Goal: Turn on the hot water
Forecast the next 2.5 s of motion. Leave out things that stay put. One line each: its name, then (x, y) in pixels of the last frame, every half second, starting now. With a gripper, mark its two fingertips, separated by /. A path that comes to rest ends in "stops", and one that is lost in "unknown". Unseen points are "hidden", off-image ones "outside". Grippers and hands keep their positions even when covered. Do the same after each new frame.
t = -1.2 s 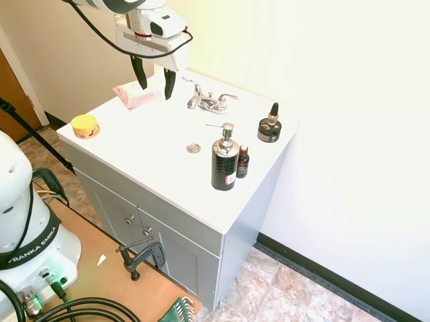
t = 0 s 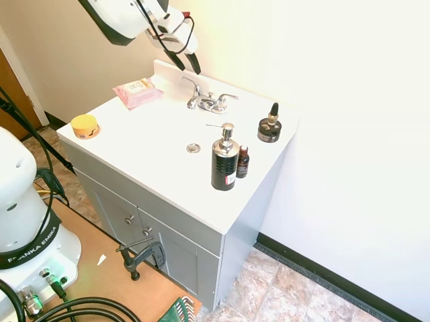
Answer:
robot gripper: (183, 70)/(199, 74) (182, 78)/(198, 81) (182, 85)/(198, 88) (185, 90)/(201, 91) (189, 93)/(204, 93) (179, 92)/(195, 94)

